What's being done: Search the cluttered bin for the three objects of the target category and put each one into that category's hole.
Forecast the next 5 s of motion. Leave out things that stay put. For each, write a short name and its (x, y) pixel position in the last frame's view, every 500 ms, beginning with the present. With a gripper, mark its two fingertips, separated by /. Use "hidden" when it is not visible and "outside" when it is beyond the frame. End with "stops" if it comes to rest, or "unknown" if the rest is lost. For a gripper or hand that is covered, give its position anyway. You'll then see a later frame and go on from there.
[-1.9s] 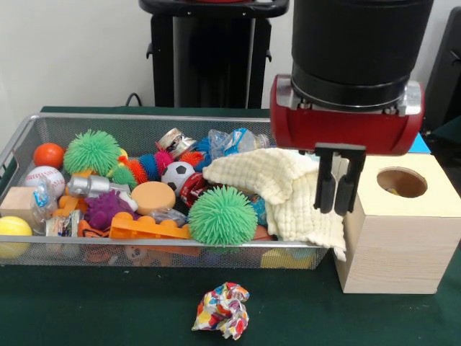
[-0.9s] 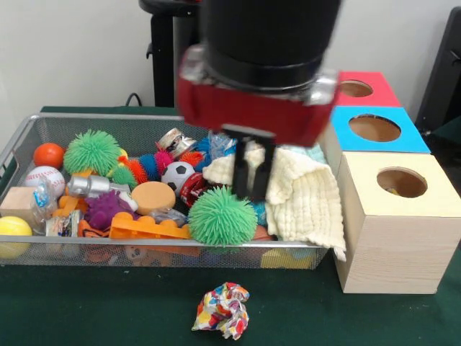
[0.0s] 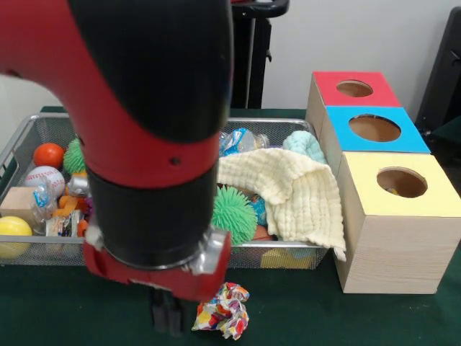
gripper: (163, 330)/(163, 330) outside (241, 339)/(241, 339) (256, 336)/(256, 336) (269, 321)/(269, 321) (245, 314)/(245, 314) (235, 307)/(235, 307) (208, 304)/(208, 304) (199, 302)/(199, 302) (204, 301)/(204, 301) (222, 299)/(222, 299)

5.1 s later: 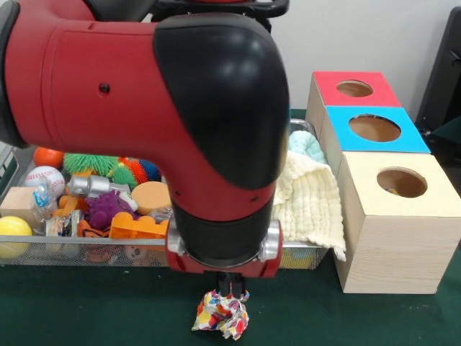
gripper: (228, 297)/(228, 297) (238, 296)/(238, 296) (240, 301)/(240, 301) (226, 305)/(226, 305) (217, 306)/(217, 306) (216, 306)/(216, 306) (214, 306)/(214, 306) (215, 311)/(213, 311) (231, 313)/(198, 310) (231, 314)/(198, 311) (238, 319)/(207, 316)

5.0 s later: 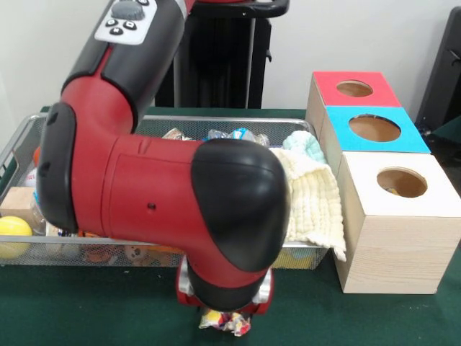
crumpled colorful paper: (225, 312) (233, 316) (236, 318) (236, 319) (264, 279) (316, 229) (364, 190) (390, 133) (388, 151) (396, 180) (401, 189)
gripper: (240, 320)/(209, 317) (250, 325)/(219, 322) (236, 325)/(233, 325) (235, 326)/(235, 326) (264, 280)/(264, 280) (312, 233)/(312, 233) (363, 191)/(363, 191) (385, 136)/(385, 136) (382, 150)/(382, 150) (394, 191)/(394, 191) (399, 191)/(399, 191)

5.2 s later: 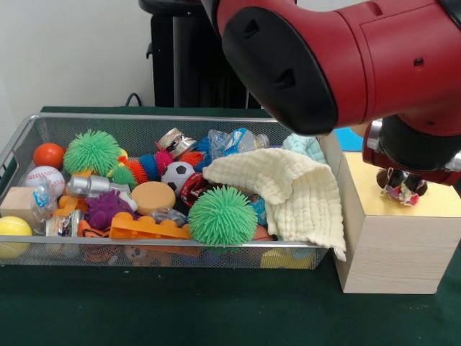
crumpled colorful paper: (401, 187) (384, 185) (370, 180) (379, 176) (410, 176) (434, 181) (428, 184) (414, 185) (396, 186) stops
gripper: (395, 191)/(395, 191) (372, 186)/(372, 186) (366, 181)/(366, 181) (369, 175)/(369, 175) (411, 177)/(411, 177) (429, 182)/(429, 182) (422, 185)/(422, 185) (406, 188)/(406, 188) (387, 189)/(387, 189) (384, 189)/(384, 189) (384, 192)/(384, 192)

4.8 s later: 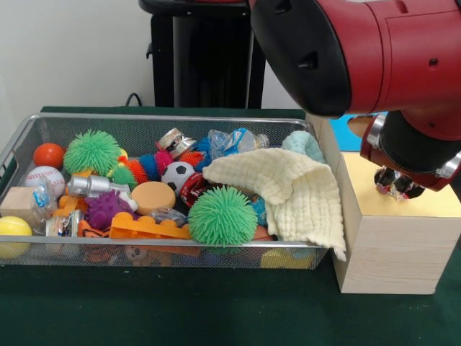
crumpled colorful paper: (393, 185) (395, 188) hidden (395, 196) (395, 195) (395, 195) (395, 195) hidden hidden (395, 187) (394, 175)
gripper: (384, 190)/(384, 190) (384, 195)/(384, 195) (380, 203)/(380, 203) (379, 203)/(379, 203) (386, 204)/(375, 199) (385, 204)/(375, 199) (385, 204)/(375, 199) (374, 206)/(374, 206) (373, 205)/(373, 205) (379, 197)/(379, 197) (383, 176)/(383, 176)

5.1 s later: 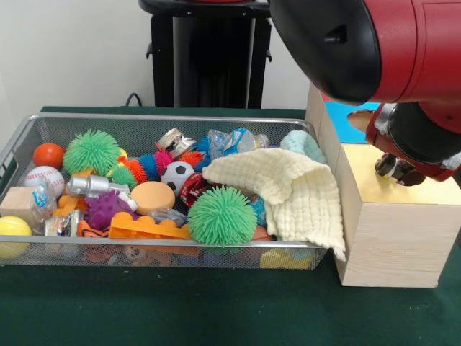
gripper: (383, 175)/(383, 175) (382, 182)/(382, 182) (382, 183)/(382, 183) (395, 192)/(366, 176) (404, 190)/(372, 173) (408, 184)/(374, 166) (334, 187)/(301, 164) (216, 215)/(183, 190) (169, 222)/(136, 198) (141, 211)/(103, 189) (125, 198)/(83, 177)

